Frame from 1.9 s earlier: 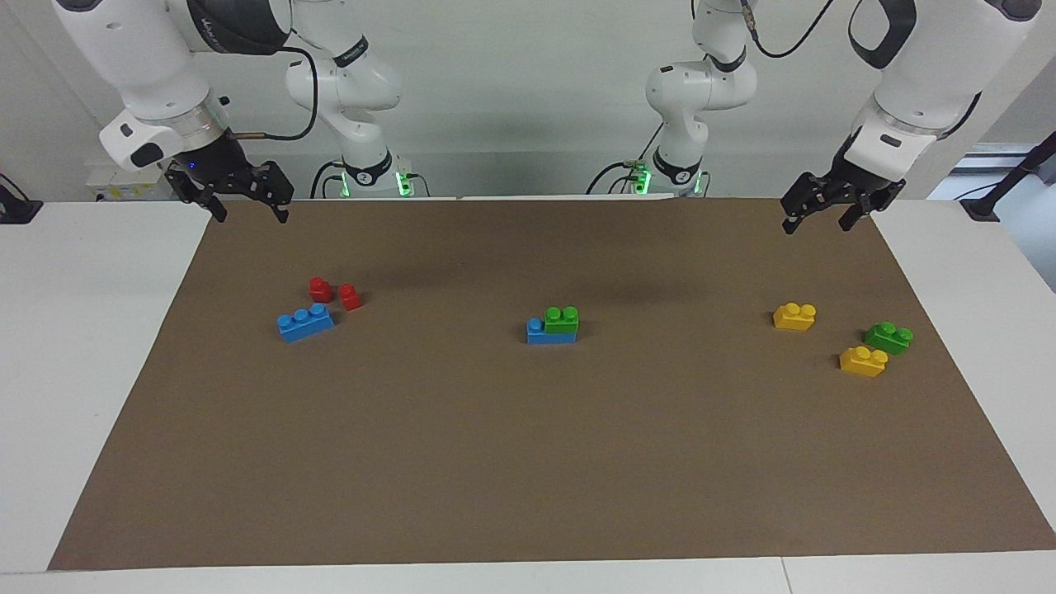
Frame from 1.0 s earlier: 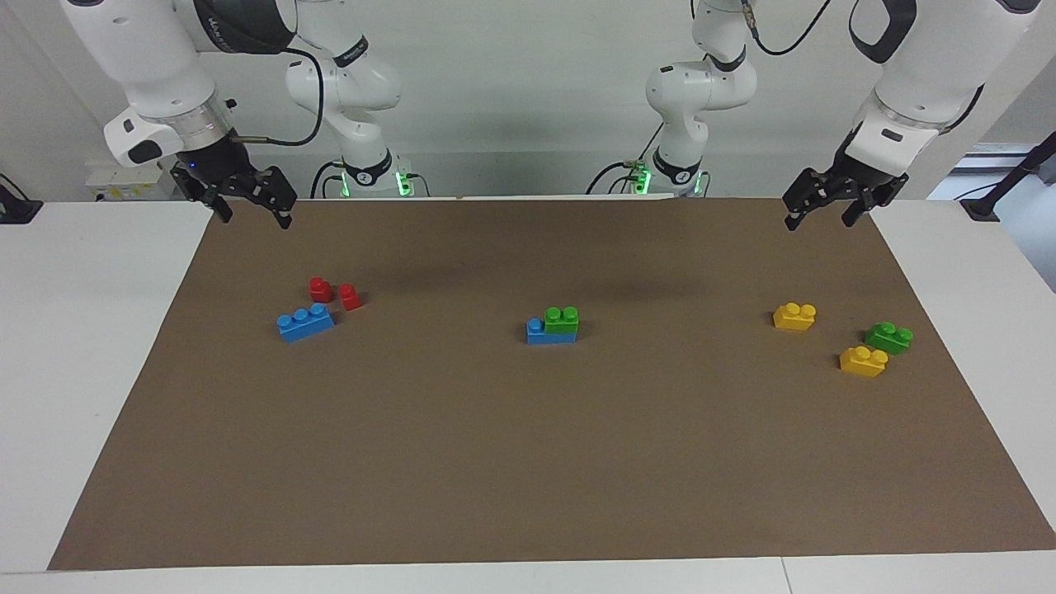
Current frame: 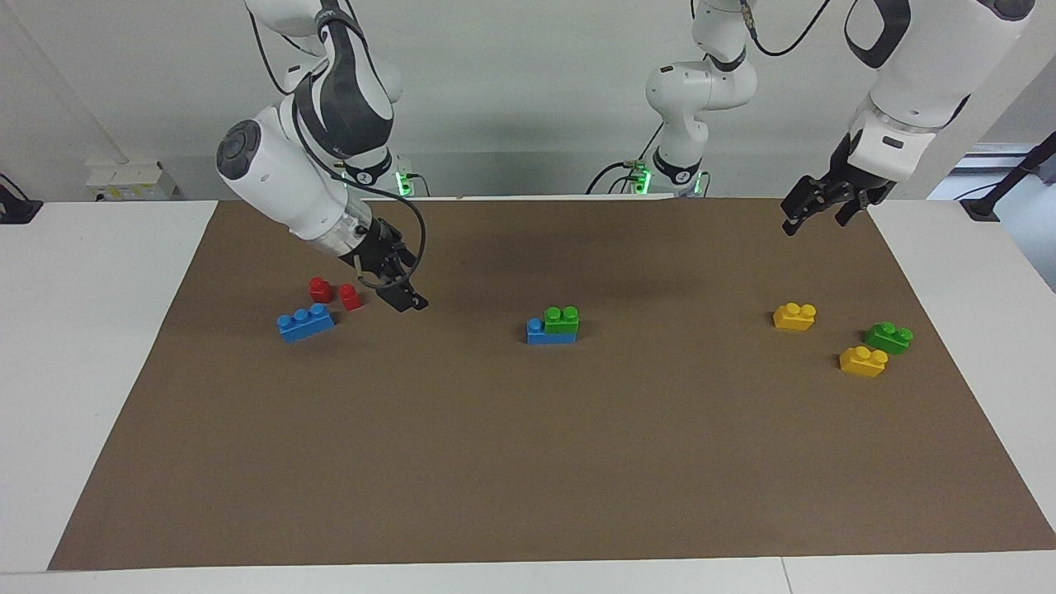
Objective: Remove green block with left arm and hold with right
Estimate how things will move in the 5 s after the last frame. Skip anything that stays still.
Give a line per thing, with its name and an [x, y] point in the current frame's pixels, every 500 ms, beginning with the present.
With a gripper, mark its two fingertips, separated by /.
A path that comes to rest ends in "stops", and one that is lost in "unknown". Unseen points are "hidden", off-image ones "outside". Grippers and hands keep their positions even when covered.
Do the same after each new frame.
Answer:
robot's left gripper: [792, 231]/[841, 221] [750, 246]/[786, 224] [690, 258]/[709, 226] [639, 282]/[640, 245] [600, 311]/[596, 272] [590, 323]/[583, 285] [574, 326]/[567, 290] [571, 331]/[562, 296] [570, 335]/[562, 306] [569, 334]/[565, 322] [570, 335]/[566, 323]
robot's right gripper: [416, 266]/[424, 305] [464, 286]/[466, 327] [497, 309]/[498, 349] [520, 313]/[522, 350] [531, 321]/[532, 357] [539, 329]/[539, 353] [539, 336]/[540, 349] stops

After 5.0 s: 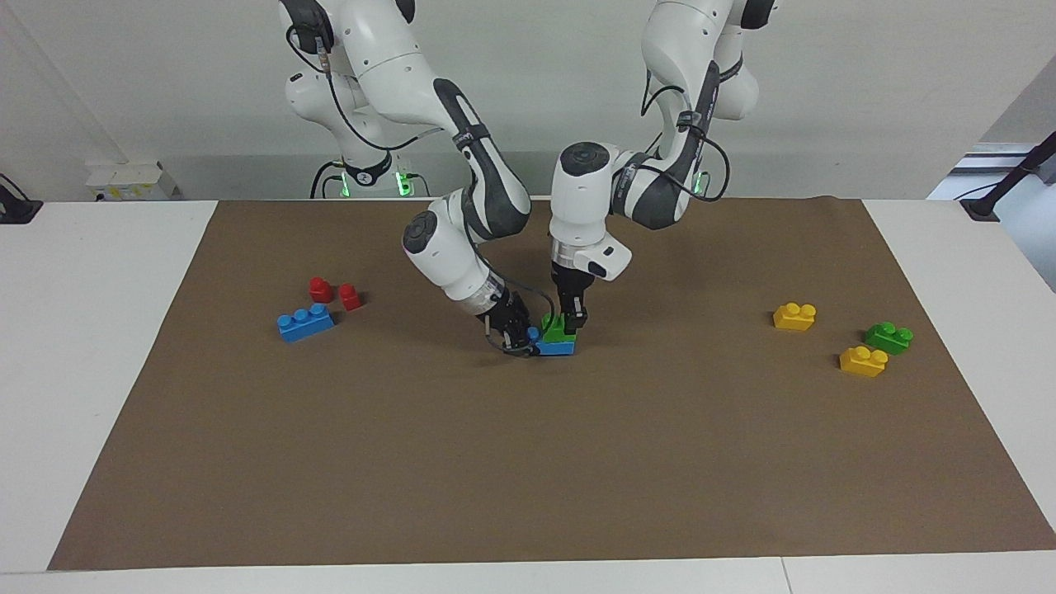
green block: [558, 330] [593, 309] [660, 317] [728, 328] [755, 346] [770, 367] [778, 375] stops
long blue block: [549, 343] [549, 342] [499, 348] [379, 351] [352, 350] stops
robot's left gripper: [570, 335]/[566, 322] [607, 313]/[601, 301] [676, 323]/[670, 310] [746, 333]/[742, 319] [774, 357]/[773, 344] [781, 379]/[781, 366] [791, 384]/[791, 371] [793, 389]/[797, 366] [802, 395]/[808, 360] [808, 356]/[836, 327] [796, 290]/[845, 276]
robot's right gripper: [536, 340]/[536, 353] [536, 340]/[537, 353] [482, 347]/[483, 362] [362, 352]/[362, 367] [343, 352]/[343, 365] [343, 348]/[343, 368] [332, 331]/[332, 369] [329, 280]/[347, 311] [256, 243]/[305, 253] [233, 232]/[292, 233] [230, 231]/[289, 232]

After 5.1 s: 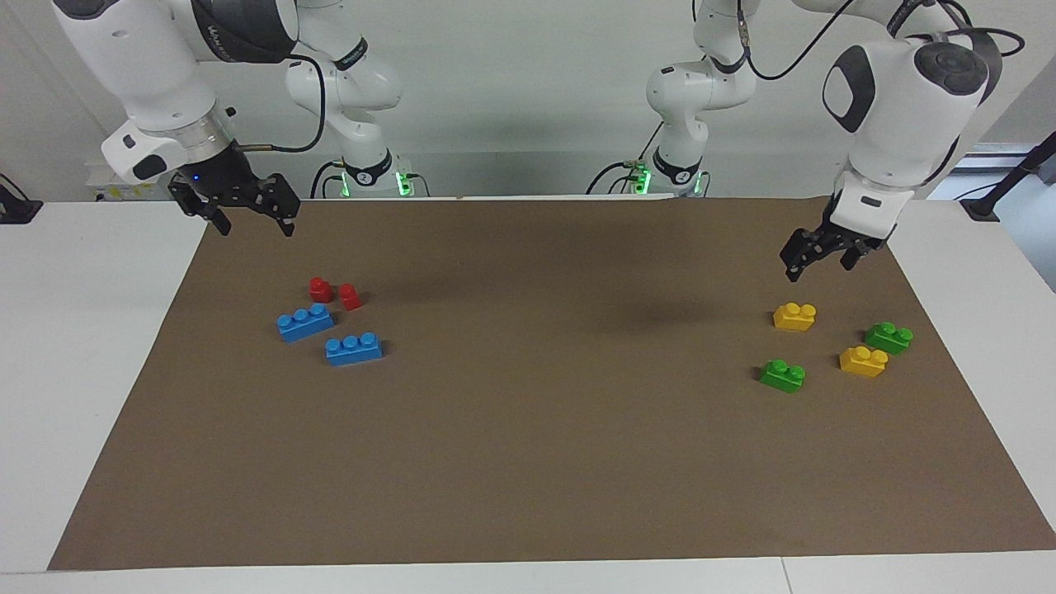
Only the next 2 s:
robot's left gripper: [795, 274]/[846, 263] [789, 237]/[843, 232] stops

